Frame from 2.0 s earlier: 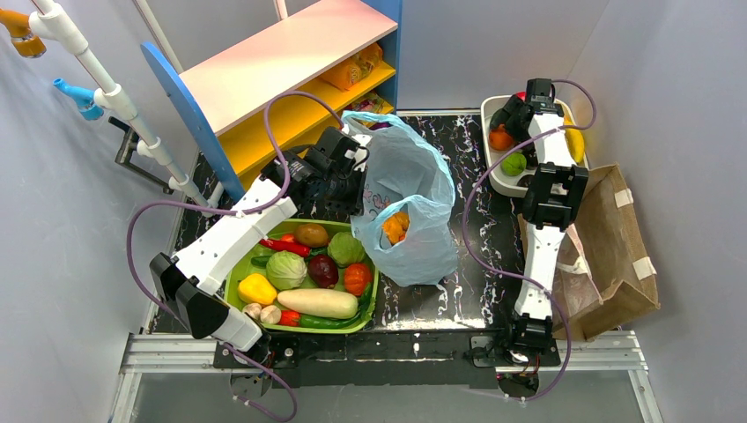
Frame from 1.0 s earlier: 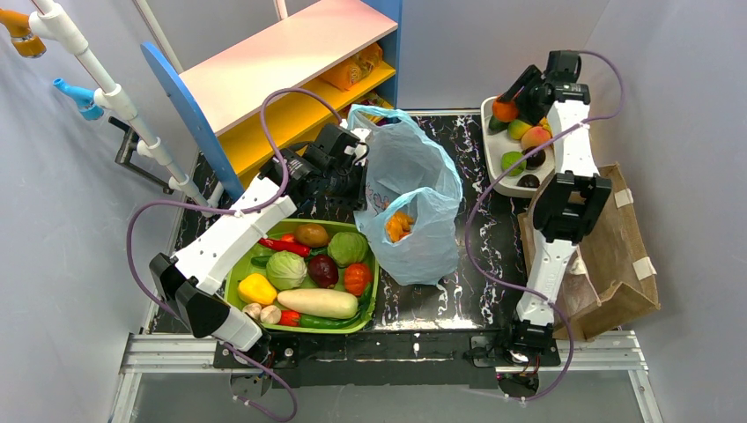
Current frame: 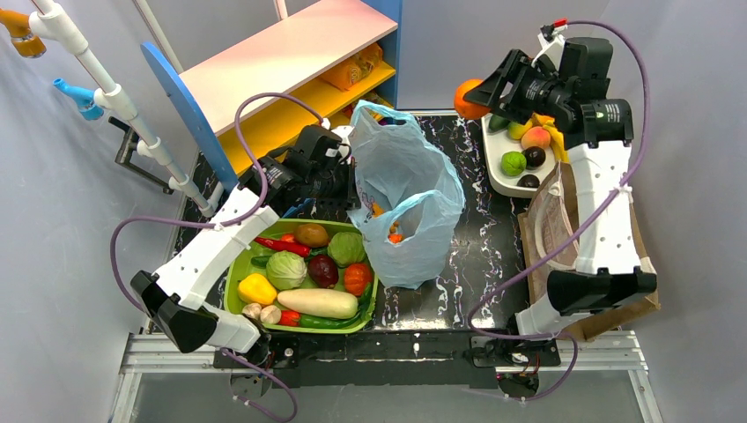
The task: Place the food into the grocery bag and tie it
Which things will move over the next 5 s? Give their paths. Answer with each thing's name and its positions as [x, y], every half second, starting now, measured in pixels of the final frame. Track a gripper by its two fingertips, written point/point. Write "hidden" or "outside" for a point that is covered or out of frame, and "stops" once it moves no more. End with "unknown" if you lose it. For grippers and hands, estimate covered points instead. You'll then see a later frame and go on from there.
light blue plastic grocery bag: [405, 196] [414, 196] [417, 196] [418, 198] [421, 201] [420, 199] [419, 200] stops
round orange fruit: [473, 99] [444, 128] [423, 151] [409, 172] hidden hidden hidden hidden hidden hidden hidden
lumpy golden-orange food item: [386, 221] hidden hidden hidden [406, 206] stops
robot's left gripper: [360, 204]/[361, 204] [372, 193]/[374, 193] [375, 192]/[376, 192] [383, 192]/[384, 192] [383, 195]/[385, 195] [381, 199]/[382, 199] [378, 199]/[379, 199] [373, 198]/[374, 198] [369, 198]/[370, 198] [365, 198]/[367, 199] [362, 199]/[363, 200]
robot's right gripper: [468, 95]/[487, 105] [439, 130]/[456, 133] [416, 155]/[435, 155] [399, 169]/[421, 167] [399, 159]/[425, 156] [461, 118]/[496, 123] [504, 114]/[534, 129] [504, 127]/[530, 143] [516, 138]/[539, 156] [509, 150]/[530, 168] [507, 153]/[528, 171]

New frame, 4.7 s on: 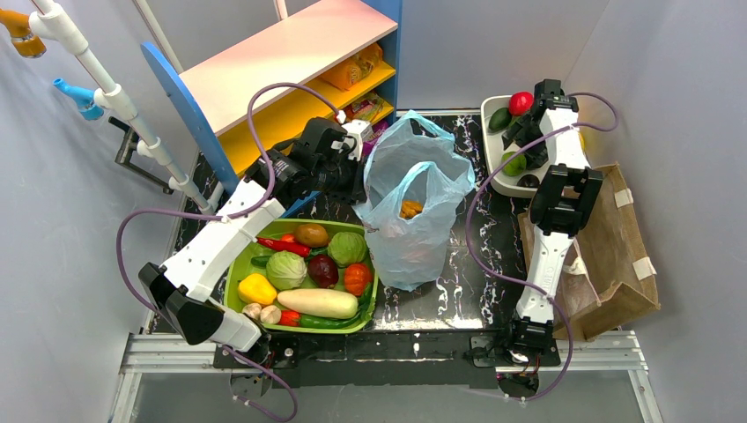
round green fruit: [514, 164] [514, 164] [513, 165] [512, 160] [518, 142] [518, 129] [488, 122] [451, 134] [421, 171] [393, 206] [392, 206]
robot's right gripper: [509, 150]/[530, 168] [507, 153]/[528, 171] [505, 159]/[523, 175] [504, 157]/[521, 172] [513, 128]/[530, 146] [508, 122]/[526, 142] [479, 108]/[498, 124] [414, 124]/[432, 131] [388, 157]/[407, 158] [377, 194]/[396, 191] [387, 179]/[410, 173]

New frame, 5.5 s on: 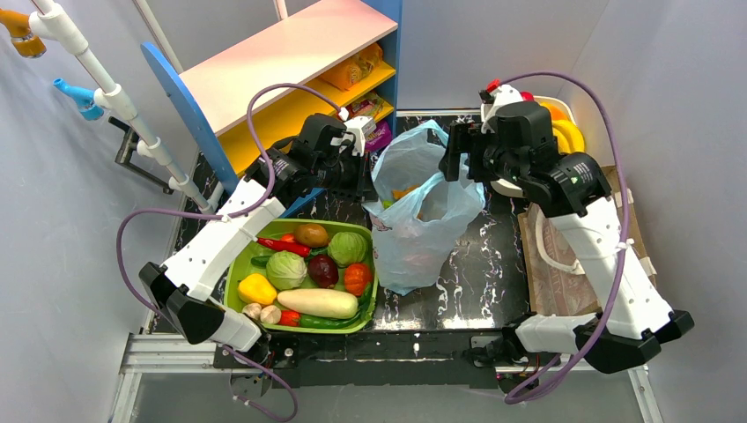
light blue plastic grocery bag: [421, 209] [420, 209] [423, 210] [430, 209] [434, 204] [430, 201] [428, 203] [426, 209] [429, 217] [432, 223] [432, 227]
round orange fruit: hidden hidden hidden [411, 256] [408, 242] [414, 224] [422, 218] [421, 218] [421, 221] [420, 224] [419, 228]
round green fruit: [391, 207] [390, 207] hidden hidden [435, 203] [438, 201] [438, 202] hidden hidden hidden hidden
lumpy golden-orange food item: [409, 201] [410, 206] [419, 204] [442, 207] [463, 218] [468, 224] [464, 224] [450, 230] [445, 235] stops
robot's left gripper: [377, 197]/[379, 197] [377, 199]/[378, 199] [374, 195]/[375, 195] [389, 159]/[390, 159] [420, 130]/[421, 130] [401, 140]/[425, 128] [381, 139]/[413, 140] [383, 187]/[408, 202] [401, 198]/[414, 218] [412, 197]/[417, 222] [416, 193]/[418, 223]
robot's right gripper: [442, 163]/[478, 160] [434, 135]/[470, 124] [446, 134]/[446, 134] [476, 156]/[476, 156] [479, 182]/[479, 182] [472, 190]/[472, 190] [455, 197]/[455, 197] [435, 206]/[435, 206] [425, 220]/[425, 220] [416, 227]/[416, 227] [414, 230]/[414, 230]

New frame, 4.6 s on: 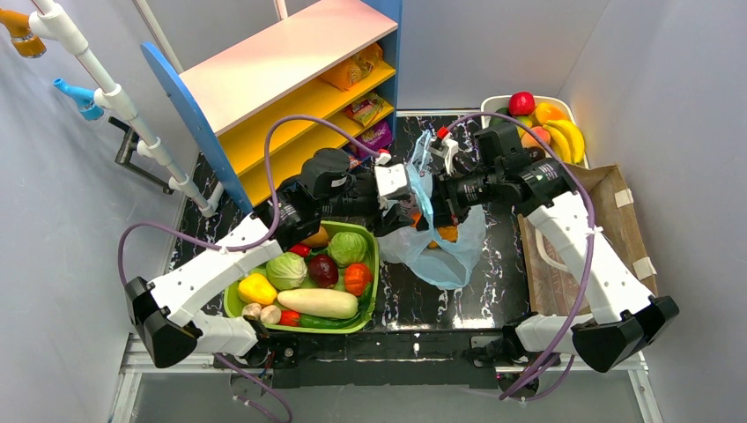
round orange fruit: [420, 224] [418, 229] [420, 235] [422, 240] [423, 242] [424, 242] stops
lumpy golden-orange food item: [442, 236] [441, 239] [439, 244] [437, 249] [436, 252] [437, 253] [437, 255] [437, 257] [436, 258] [435, 258] hidden
robot's left gripper: [411, 199]/[416, 221] [415, 194]/[417, 224] [424, 192]/[426, 220] [430, 193]/[432, 218] [432, 191]/[435, 216] [436, 195]/[438, 220] [440, 203]/[440, 225] [443, 215]/[443, 217] [444, 206]/[444, 207] [449, 208]/[449, 209] [450, 209]/[451, 210]
robot's right gripper: [416, 225]/[416, 225] [414, 229]/[414, 229] [413, 232]/[413, 232] [413, 233]/[413, 233] [414, 227]/[414, 227] [416, 226]/[416, 226] [419, 222]/[419, 222] [417, 219]/[417, 219] [423, 221]/[424, 218] [437, 219]/[440, 217] [439, 219]/[442, 217]

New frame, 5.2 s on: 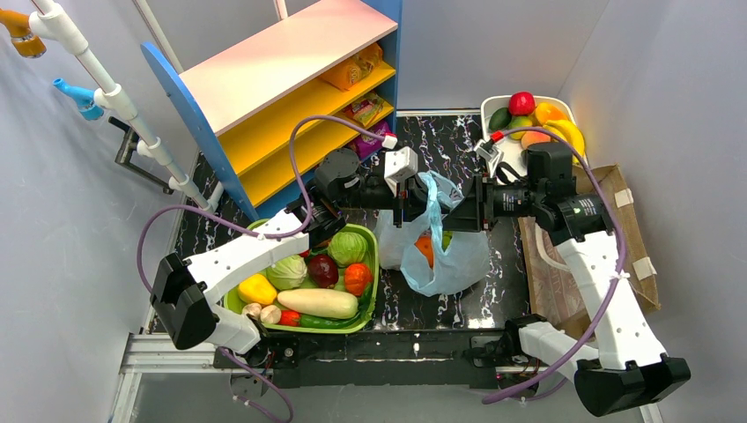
light blue plastic grocery bag: [433, 237] [433, 235] [433, 232] [433, 230] [433, 228] [428, 218] [428, 221] [428, 220] [427, 216] stops
round orange fruit: [426, 249] [426, 247] [427, 247] [428, 245] [428, 247] [409, 254] [398, 250] stops
robot's left gripper: [451, 209]/[451, 211] [453, 199]/[453, 200] [457, 188]/[457, 189] [457, 182]/[458, 184] [455, 176]/[455, 177] [436, 156]/[436, 156] [436, 157]/[437, 158] [436, 155]/[436, 156] [435, 152]/[436, 153] [430, 149]/[431, 150] [424, 148]/[425, 149]
robot's right gripper: [437, 223]/[441, 222] [427, 217]/[429, 215] [424, 212]/[424, 210] [423, 207]/[424, 204] [423, 202]/[425, 197] [422, 187]/[423, 181] [421, 173]/[425, 165] [416, 174]/[425, 166] [409, 175]/[418, 167] [402, 171]/[410, 165] [405, 166]/[405, 166]

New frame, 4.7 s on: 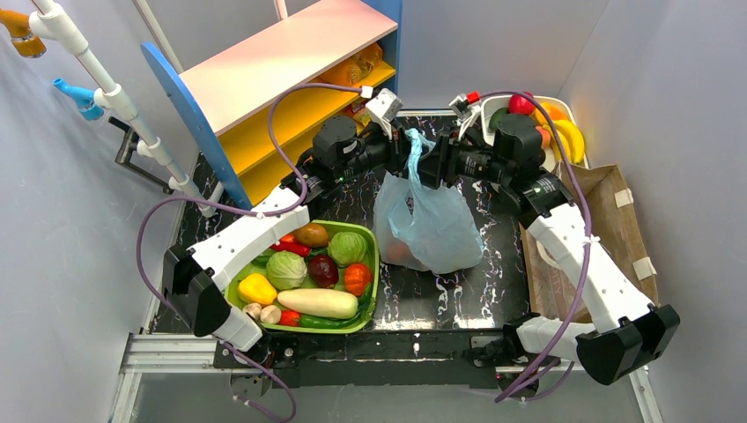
light blue plastic grocery bag: [426, 214] [426, 215] [427, 214] [427, 214] [424, 212] [421, 210] [418, 223] [419, 232] stops
round orange fruit: [399, 250] [399, 250] [409, 249] [419, 248] [413, 249] [416, 254] [436, 262] [445, 266] stops
robot's left gripper: [429, 149]/[430, 150] [424, 149]/[425, 150] [420, 161]/[421, 162] [416, 178]/[417, 179] [410, 185]/[411, 186] [408, 184]/[408, 186] [390, 198]/[391, 199] [373, 225]/[375, 227] [360, 193]/[375, 222] [399, 203]/[412, 225] [403, 203]/[418, 216]
robot's right gripper: [401, 170]/[408, 165] [406, 165]/[406, 165] [419, 166]/[419, 166] [435, 158]/[435, 158] [451, 152]/[451, 152] [460, 151]/[460, 151] [464, 172]/[464, 172] [452, 201]/[452, 201] [459, 181]/[459, 181] [455, 174]/[455, 174] [455, 177]/[455, 177]

